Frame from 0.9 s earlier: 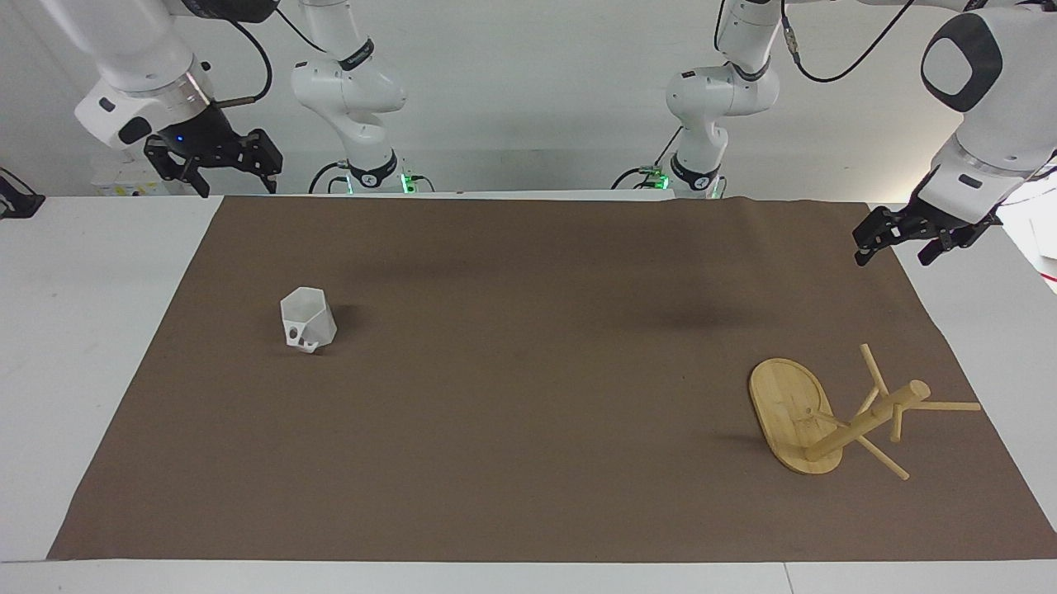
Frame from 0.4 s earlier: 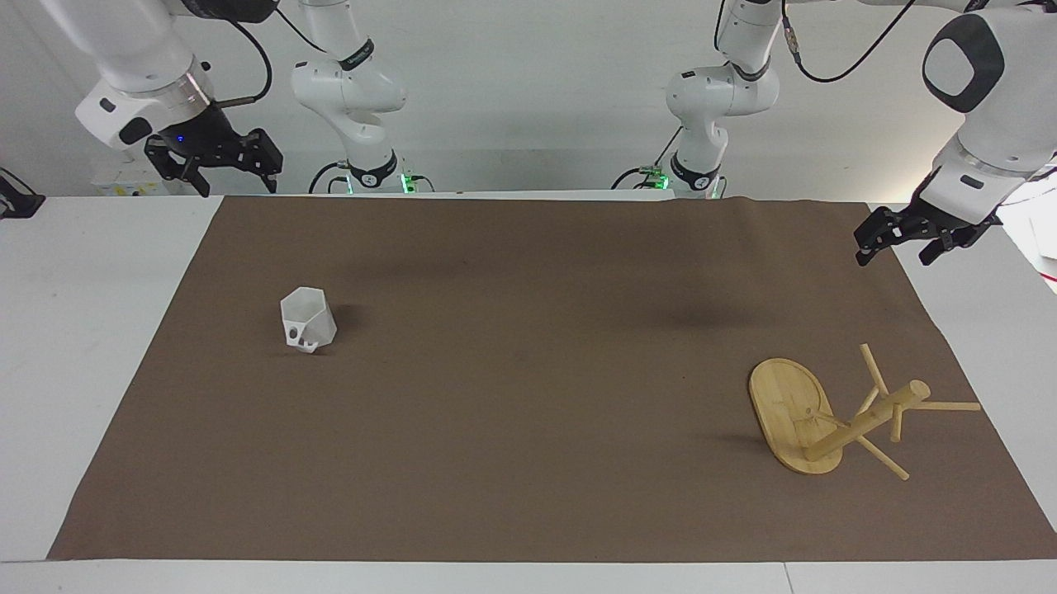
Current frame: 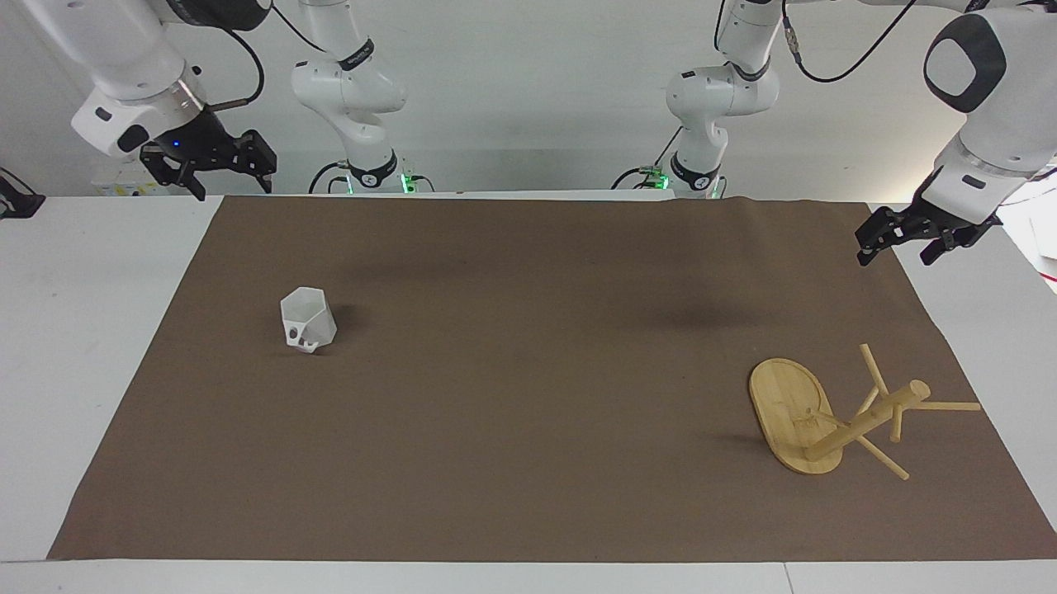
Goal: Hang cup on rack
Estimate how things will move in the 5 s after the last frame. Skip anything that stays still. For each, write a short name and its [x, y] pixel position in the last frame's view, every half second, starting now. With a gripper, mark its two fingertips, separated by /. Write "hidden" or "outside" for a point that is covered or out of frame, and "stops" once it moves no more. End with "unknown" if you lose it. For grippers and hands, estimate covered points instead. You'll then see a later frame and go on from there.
white faceted cup: [307, 318] [307, 318] [307, 318] [307, 318] [307, 318] [307, 318] [307, 318] [306, 318] [308, 317] [313, 316] [358, 329]
robot's right gripper: [205, 196]/[266, 188] [159, 249]/[208, 214] [204, 313]/[229, 269] [247, 337]/[266, 297] [283, 334]/[298, 295] [291, 340]/[307, 302] [299, 342]/[314, 304] [304, 344]/[320, 306] [316, 341]/[329, 302] [323, 336]/[333, 304] [369, 348]/[376, 312]

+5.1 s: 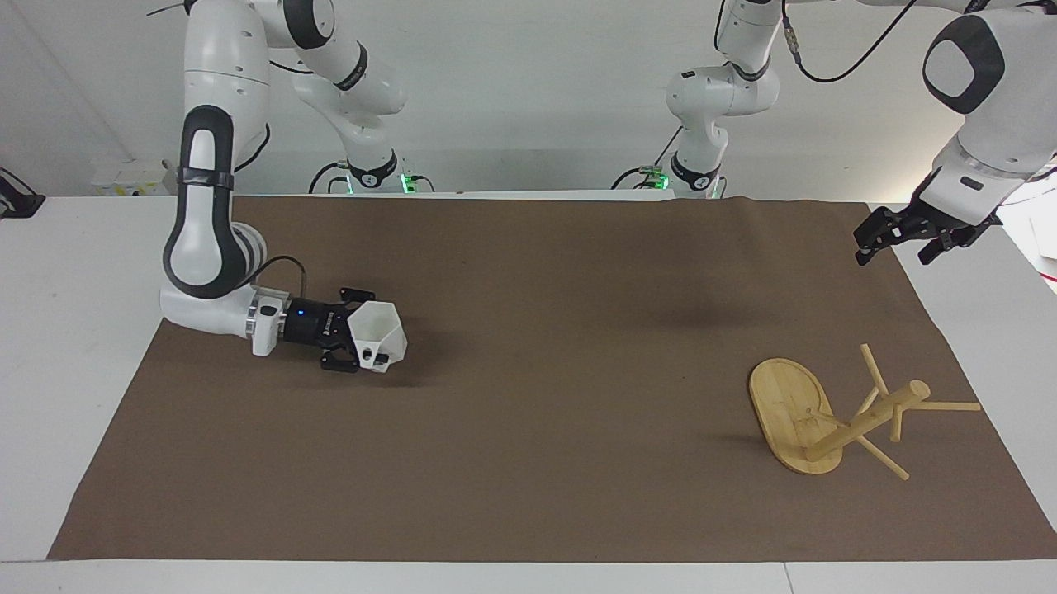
white faceted cup: [377, 335] [450, 340] [504, 325] [526, 323] [531, 325] [539, 326] [559, 340] [625, 369] [726, 395] [782, 401] [808, 409]
robot's left gripper: [865, 260]/[924, 258] [773, 270]/[828, 267] [617, 272]/[666, 266] [544, 317]/[592, 309] [545, 329]/[564, 325] [553, 327]/[555, 326] [581, 343]/[583, 343] [655, 371]/[656, 371] [768, 402]/[769, 401] [783, 392]/[784, 392] [818, 390]/[820, 386]
robot's right gripper: [390, 357]/[398, 321] [461, 366]/[471, 325] [511, 354]/[521, 315] [527, 352]/[538, 314] [531, 352]/[542, 314] [537, 350]/[547, 312] [523, 349]/[538, 302] [458, 350]/[470, 303] [339, 345]/[356, 298] [223, 300]/[265, 258] [193, 234]/[252, 215]

